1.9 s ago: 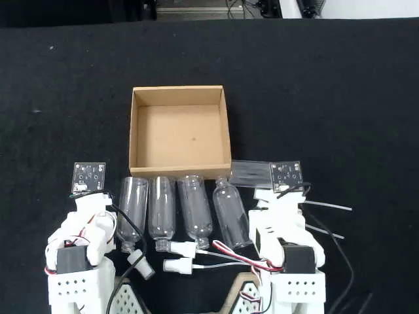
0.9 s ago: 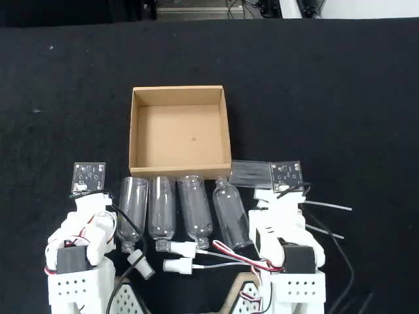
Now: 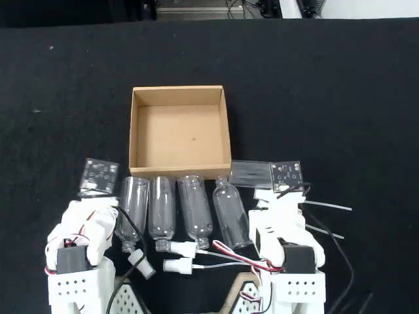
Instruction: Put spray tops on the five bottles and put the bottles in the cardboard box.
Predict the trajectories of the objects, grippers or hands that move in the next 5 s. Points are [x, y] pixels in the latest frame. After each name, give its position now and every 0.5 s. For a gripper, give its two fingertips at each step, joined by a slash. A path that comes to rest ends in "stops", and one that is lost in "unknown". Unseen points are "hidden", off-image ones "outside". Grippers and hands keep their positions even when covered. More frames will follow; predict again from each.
clear plastic bottle: [132, 212] [133, 212] [133, 212] [129, 212] [98, 210] [62, 211] [48, 211] [44, 211] [50, 210] [54, 207] [54, 208]
white spray top with tube: [128, 249] [128, 249] [128, 249] [126, 250] [123, 254] [119, 255] [117, 253] stops
left gripper: [93, 211]/[111, 213] [59, 170]/[100, 173] [92, 180]/[129, 186] [115, 195]/[148, 201] [85, 197]/[116, 198] [45, 201]/[75, 198] [23, 201]/[49, 209] [16, 212]/[42, 230] [28, 209]/[54, 233] [43, 198]/[68, 224] [46, 198]/[71, 226]

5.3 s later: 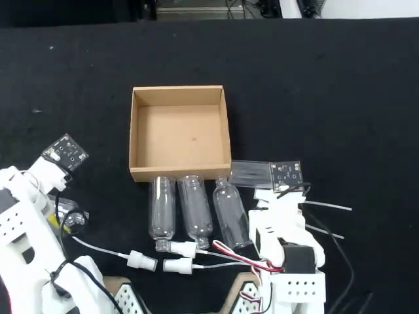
clear plastic bottle: [55, 209] [58, 207] [60, 204] [45, 209] [39, 226] [43, 243] [41, 243] [37, 240] [40, 243] [32, 244] [16, 246]
left gripper: [44, 201]/[69, 232] [46, 201]/[73, 236] [44, 201]/[67, 230] [28, 211]/[50, 232] [23, 219]/[53, 240] [30, 222]/[68, 245] [33, 224]/[66, 239] [25, 224]/[59, 233] [31, 225]/[67, 241] [25, 226]/[56, 237] [7, 230]/[41, 235]
right gripper: [275, 216]/[282, 216] [275, 216]/[282, 216] [275, 216]/[282, 216] [275, 216]/[282, 216] [275, 216]/[282, 216] [275, 216]/[282, 216] [275, 216]/[282, 216] [275, 216]/[282, 216] [275, 216]/[282, 216] [275, 216]/[282, 216] [271, 205]/[279, 203]

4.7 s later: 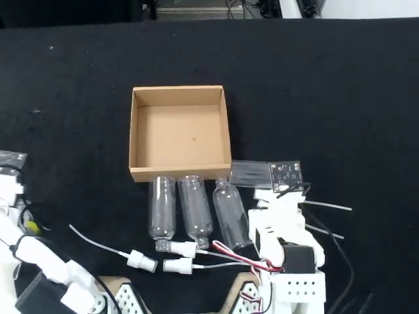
clear plastic bottle: [16, 240] [15, 250] [24, 251] [23, 251] [11, 258] [1, 281] [0, 289] [0, 291] [0, 292] [1, 285] [25, 236]
white spray top with tube: [118, 251] [118, 251] [118, 251] [118, 251] [118, 251] [118, 251] [118, 251] [118, 251] [117, 252] [121, 228] [189, 164]
left gripper: [8, 226]/[41, 231] [7, 234]/[42, 238] [18, 230]/[54, 239] [17, 230]/[50, 241] [6, 241]/[32, 243] [0, 272]/[8, 258] [0, 281]/[2, 264] outside outside outside outside
right gripper: [275, 216]/[282, 216] [268, 198]/[278, 195] [261, 186]/[291, 164] [226, 213]/[250, 186] [173, 253]/[184, 223] [144, 269]/[150, 238] [132, 264]/[141, 236] [132, 265]/[139, 243] [133, 268]/[138, 252] [137, 243]/[143, 229] [201, 184]/[211, 174]

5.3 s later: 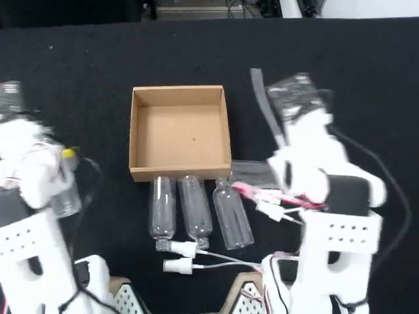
clear plastic bottle: [62, 180] [111, 159] [109, 148] [85, 151] stops
white spray top with tube: [276, 130] [356, 155] [360, 160] [353, 158] [359, 164] [365, 170] [363, 188] [362, 187] [356, 185] [350, 184] [349, 184]
white spray top with tube: [296, 200] [296, 200] [296, 200] [296, 200] [296, 200] [296, 200] [296, 200] [296, 200] [294, 198] [292, 196] [286, 196]
left gripper: [41, 157]/[75, 150] [94, 141]/[131, 138] [96, 134]/[130, 131] [70, 139]/[105, 131] [71, 141]/[105, 133] stops
right gripper: [282, 154]/[297, 149] [349, 175]/[364, 176] [347, 179]/[362, 183] [338, 176]/[353, 181] [343, 179]/[357, 185] [349, 181]/[361, 189] [345, 198]/[356, 209] [341, 196]/[355, 210] [350, 186]/[369, 202] [354, 180]/[377, 197] [336, 186]/[353, 208]

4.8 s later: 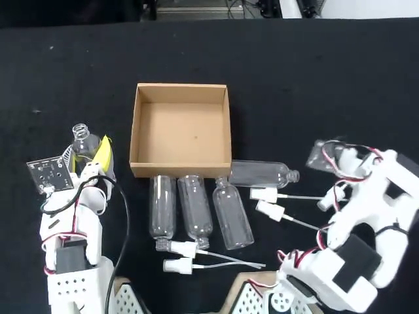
clear plastic bottle: [86, 154] [86, 154] [86, 154] [86, 154] [86, 154] [86, 154] [86, 154] [86, 154] [91, 154] [99, 153] [96, 150]
white spray top with tube: [350, 184] [347, 184] [346, 184] [345, 184] [354, 194] [371, 210] [378, 220] [375, 220] [377, 197] [362, 143] [273, 92]
white spray top with tube: [292, 196] [278, 196] stops
left gripper: [71, 144]/[106, 135] [71, 144]/[106, 135] [71, 144]/[106, 135] [71, 144]/[106, 135] [71, 144]/[106, 135] [71, 144]/[106, 135] [71, 144]/[106, 135] [71, 144]/[106, 135] [76, 143]/[110, 136] [85, 142]/[119, 136] [81, 140]/[116, 133]
right gripper: [340, 184]/[359, 211] [330, 187]/[343, 205] [327, 188]/[339, 203] [326, 187]/[336, 201] [335, 192]/[346, 199] [351, 199]/[363, 197] [357, 203]/[370, 194] [352, 201]/[365, 191] [358, 178]/[373, 171] [351, 120]/[370, 119] [259, 61]/[285, 56]

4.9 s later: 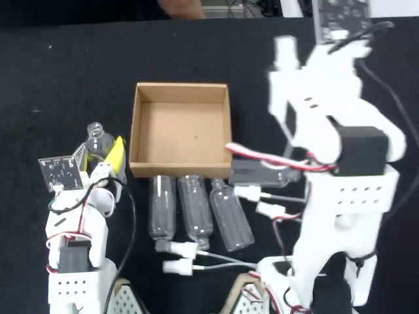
clear plastic bottle: [100, 152] [80, 142] [80, 137] [81, 131] [89, 128] [127, 136] [154, 151] [132, 138] [128, 134] stops
white spray top with tube: [285, 98] [223, 65] [206, 62] [188, 58] [175, 55] [177, 52] [174, 51] [163, 46] [163, 47] [160, 49] [153, 54]
left gripper: [85, 142]/[120, 136] [62, 131]/[98, 121] [63, 125]/[100, 116] [64, 119]/[101, 111] [72, 114]/[111, 109] [114, 116]/[151, 123] [147, 128]/[180, 144] [123, 116]/[158, 126] [116, 113]/[154, 121] stops
right gripper: [272, 65]/[298, 61] [206, 42]/[233, 35] [187, 39]/[217, 32] [169, 36]/[200, 28] [155, 33]/[188, 25] [158, 30]/[192, 23] [156, 27]/[189, 20] [146, 22]/[178, 16] [148, 22]/[182, 16] [146, 24]/[180, 20] [139, 31]/[173, 27]

